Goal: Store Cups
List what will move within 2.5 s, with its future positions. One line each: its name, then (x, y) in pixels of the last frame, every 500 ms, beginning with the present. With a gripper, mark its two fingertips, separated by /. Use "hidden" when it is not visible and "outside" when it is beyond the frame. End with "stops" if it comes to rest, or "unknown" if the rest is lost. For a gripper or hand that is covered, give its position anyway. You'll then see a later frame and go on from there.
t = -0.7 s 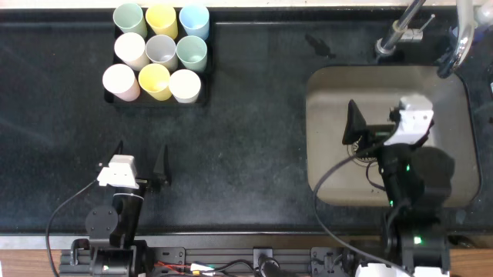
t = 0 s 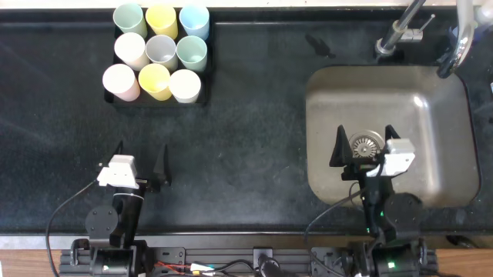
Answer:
robot's right gripper: (342, 127)/(387, 126) (339, 136)/(382, 135) (337, 137)/(381, 134) (333, 141)/(377, 136) stops

